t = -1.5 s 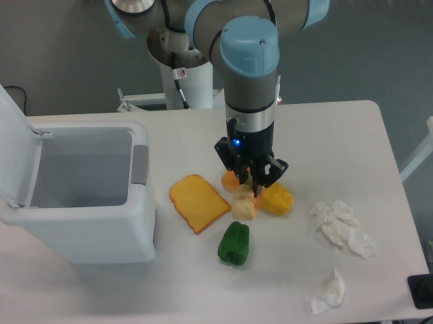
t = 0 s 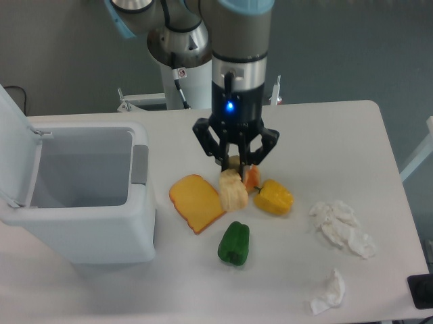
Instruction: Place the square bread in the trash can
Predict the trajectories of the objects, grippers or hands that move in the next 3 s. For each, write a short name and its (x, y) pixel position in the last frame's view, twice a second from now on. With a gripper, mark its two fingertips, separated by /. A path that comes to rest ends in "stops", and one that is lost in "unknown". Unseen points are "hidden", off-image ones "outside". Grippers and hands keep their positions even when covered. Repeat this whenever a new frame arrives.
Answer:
pale square bread piece: (233, 187) (169, 177) (115, 172) (88, 172) (90, 180) (108, 199) (120, 211)
gripper: (243, 179)/(225, 175) (190, 165)/(170, 161) (117, 163)/(97, 157) (101, 163)/(80, 156) (103, 164)/(75, 154) (121, 164)/(74, 147) (160, 161)/(109, 146)

